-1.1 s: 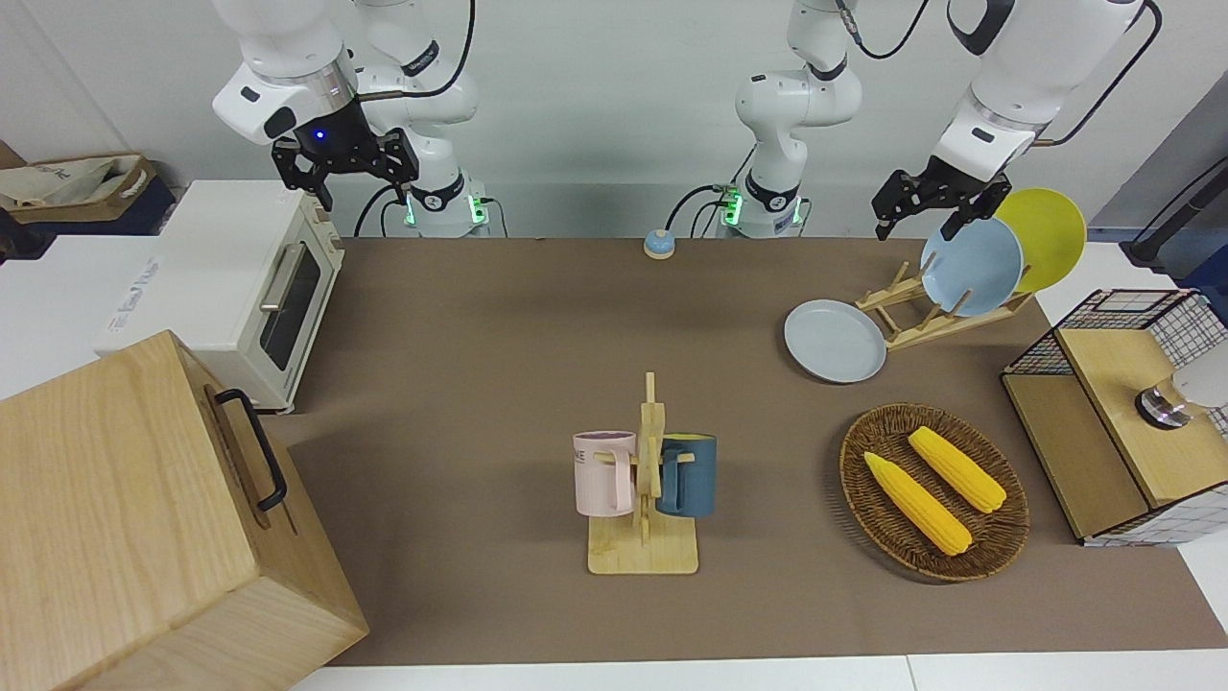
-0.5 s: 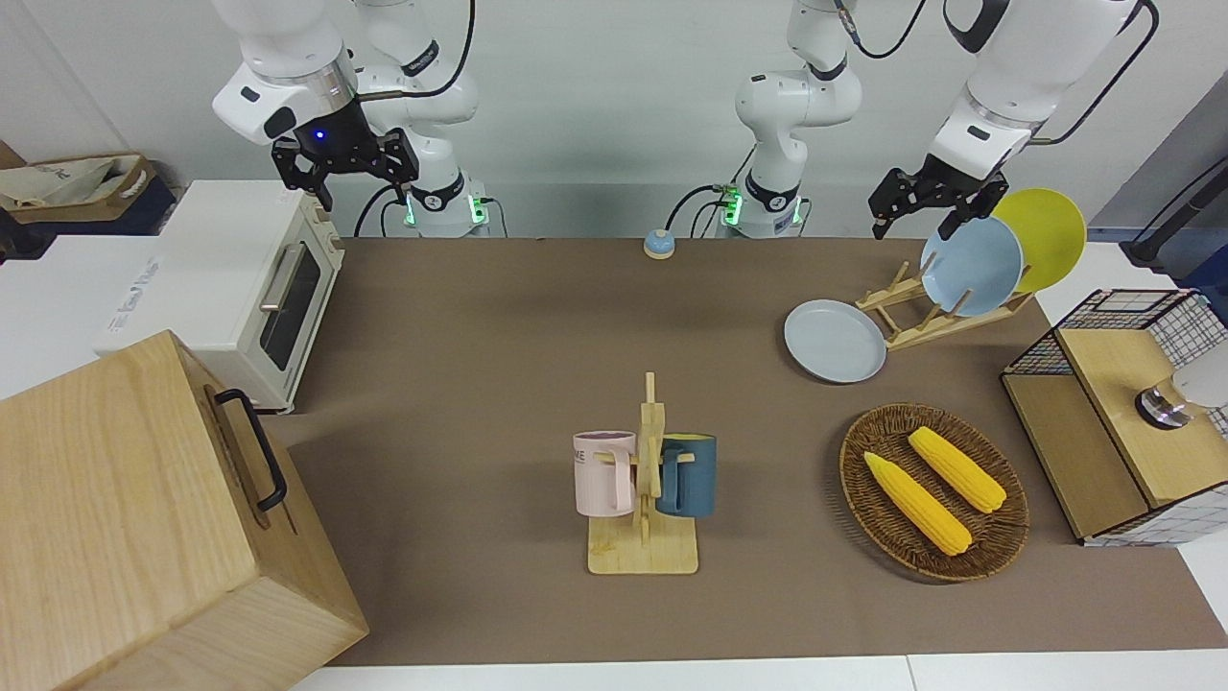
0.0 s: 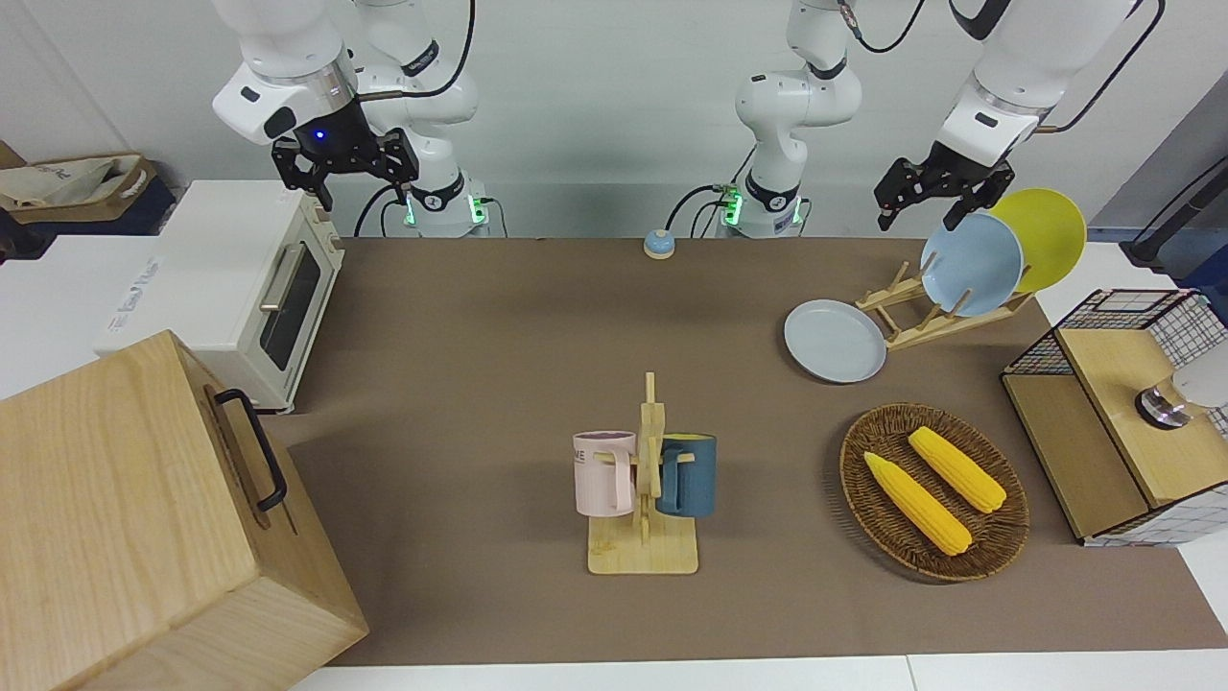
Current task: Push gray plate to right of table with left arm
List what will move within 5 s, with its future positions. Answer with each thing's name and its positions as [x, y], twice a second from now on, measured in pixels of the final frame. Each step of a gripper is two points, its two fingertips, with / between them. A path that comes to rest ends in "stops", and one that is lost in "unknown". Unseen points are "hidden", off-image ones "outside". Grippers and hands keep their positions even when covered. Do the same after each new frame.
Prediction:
gray plate: [835, 340] [835, 340] [835, 340] [835, 340] [835, 340] [833, 339] [829, 338] [816, 338] [765, 346] [702, 350] [616, 356]
right gripper: [885, 228]/[950, 228] [870, 242]/[929, 240] [857, 257]/[910, 253] [851, 284]/[900, 281] [845, 312]/[890, 308] [848, 327]/[880, 324] [860, 328]/[870, 328] [851, 329]/[858, 329] [799, 334]/[804, 334] [734, 333]/[740, 333] [646, 334]/[653, 334]

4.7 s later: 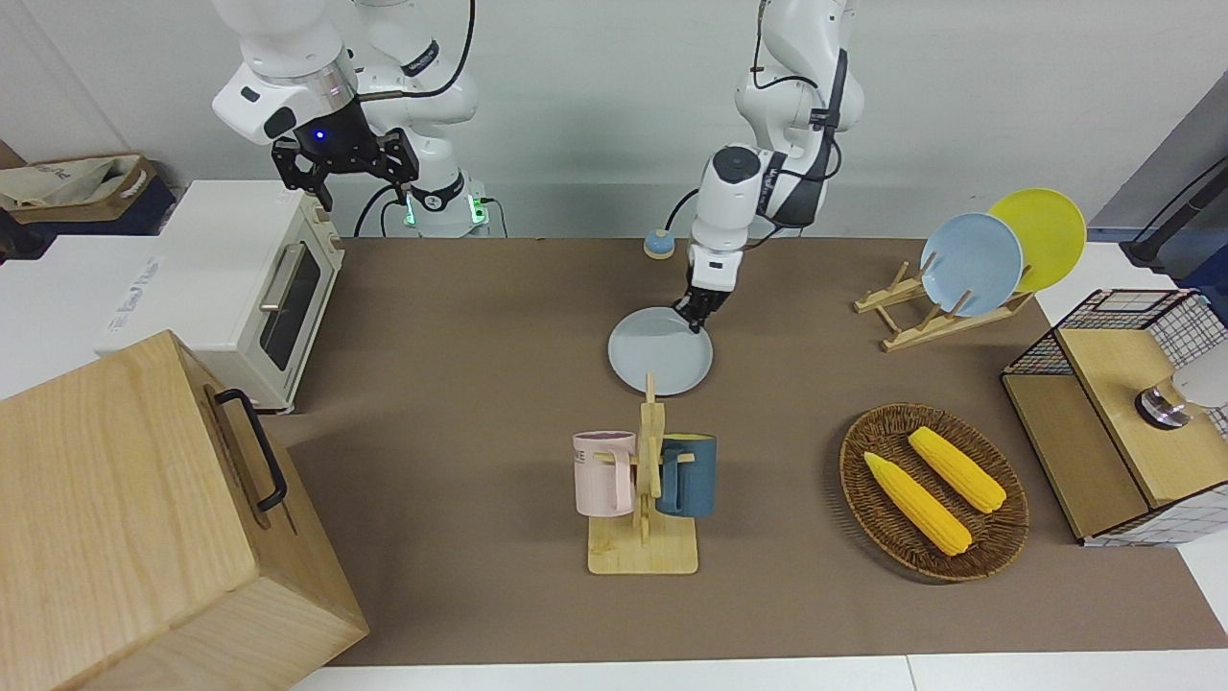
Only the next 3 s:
gray plate: [660, 351] [593, 359] [555, 363] stops
right gripper: [691, 330]/[698, 330] [624, 335]/[630, 335] [590, 342]/[604, 336] [597, 333]/[633, 316] [666, 309]/[720, 294] [771, 283]/[834, 276] [827, 253]/[892, 248]

